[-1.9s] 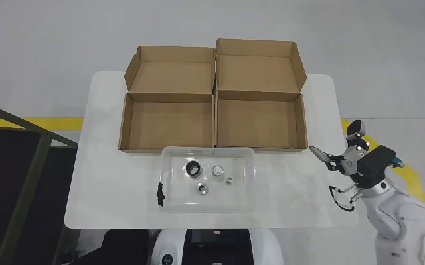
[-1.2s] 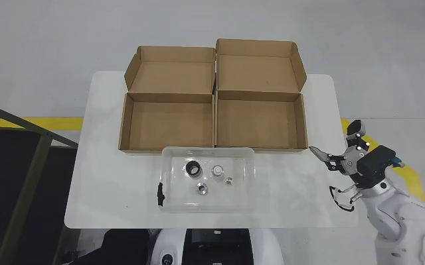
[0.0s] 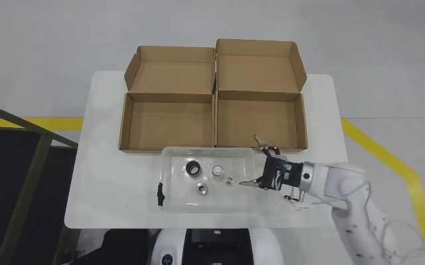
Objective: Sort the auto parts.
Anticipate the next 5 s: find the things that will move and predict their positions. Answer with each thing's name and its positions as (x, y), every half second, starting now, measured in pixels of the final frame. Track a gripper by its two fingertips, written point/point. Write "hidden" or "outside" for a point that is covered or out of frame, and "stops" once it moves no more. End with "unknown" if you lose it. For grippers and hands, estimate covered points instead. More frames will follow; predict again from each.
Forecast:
clear spray bottle with white cap: (217, 172) (217, 172) (217, 172) (217, 172) (217, 172) (218, 170) (217, 160) (216, 146) (244, 126) (267, 115) (264, 116)
robot's right gripper: (240, 185)/(252, 137) (222, 198)/(225, 150) (217, 200)/(218, 154) (217, 193)/(218, 155) (213, 181)/(214, 160) (212, 177)/(212, 163) (209, 176)/(209, 160) (210, 154)/(213, 135) (237, 131)/(242, 109) (269, 121)/(275, 97) (254, 123)/(260, 103)

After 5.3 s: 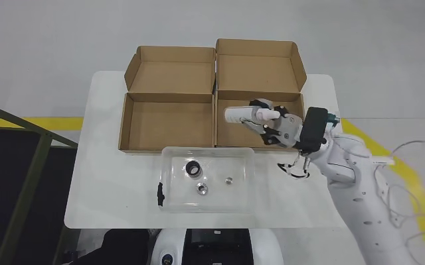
clear spray bottle with white cap: (250, 115) (243, 117) (238, 121) (235, 120) stops
robot's right gripper: (243, 120)/(250, 104) (238, 119)/(244, 107) (232, 124)/(237, 114) (229, 121)/(234, 112) (226, 128)/(238, 108) (228, 138)/(248, 98) (223, 178)/(232, 130) (226, 193)/(230, 147) (228, 201)/(228, 157) (228, 200)/(227, 160) (225, 189)/(225, 173)

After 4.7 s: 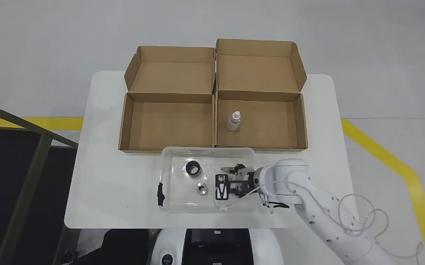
small metal-topped fitting: hidden hidden hidden (213, 162) (213, 152) (219, 135) (234, 122) (240, 117) (242, 115) (251, 119) (255, 127)
robot's right gripper: (226, 194)/(225, 166) (226, 187)/(226, 173) (221, 182)/(221, 175) (215, 169)/(216, 161) (209, 159)/(210, 148) (214, 141)/(217, 129) (233, 129)/(239, 115) (238, 123)/(243, 110) (238, 117)/(242, 108) (245, 121)/(249, 114) (249, 128)/(252, 122)

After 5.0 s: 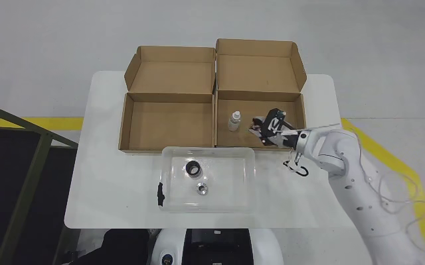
robot's right gripper: (249, 128)/(252, 122) (247, 126)/(250, 121) (247, 126)/(250, 120) (239, 135)/(254, 107) (241, 146)/(258, 105) (227, 179)/(235, 131) (215, 196)/(215, 148) (212, 199)/(209, 160) (211, 197)/(207, 176) (206, 200)/(202, 179) (201, 198)/(197, 181)

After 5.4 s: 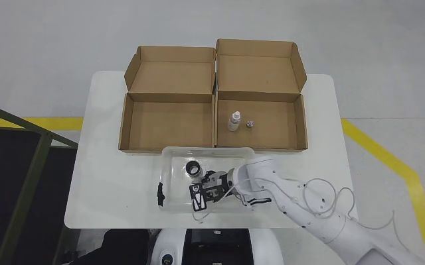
silver metal bushing: (201, 188) (199, 178) (197, 168) (201, 155) (217, 140) (234, 129) (230, 131) (213, 138) (197, 140) (186, 134) (182, 130)
robot's right gripper: (198, 195)/(196, 182) (196, 193)/(193, 178) (194, 177)/(194, 160) (193, 164)/(194, 145) (210, 148)/(214, 128) (226, 139)/(232, 117) (231, 136)/(238, 113) (207, 147)/(210, 127) (191, 152)/(193, 135) (181, 140)/(183, 125) (175, 135)/(178, 122)

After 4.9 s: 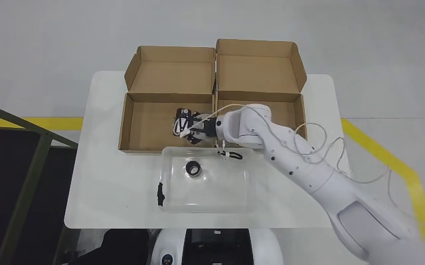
robot's right gripper: (176, 134)/(178, 121) (173, 132)/(176, 120) (173, 134)/(176, 122) (170, 138)/(176, 111) (164, 144)/(167, 106) (176, 181)/(173, 136) (188, 197)/(183, 153) (191, 194)/(187, 155) (189, 187)/(187, 157) (188, 179)/(188, 161) (183, 180)/(182, 160)

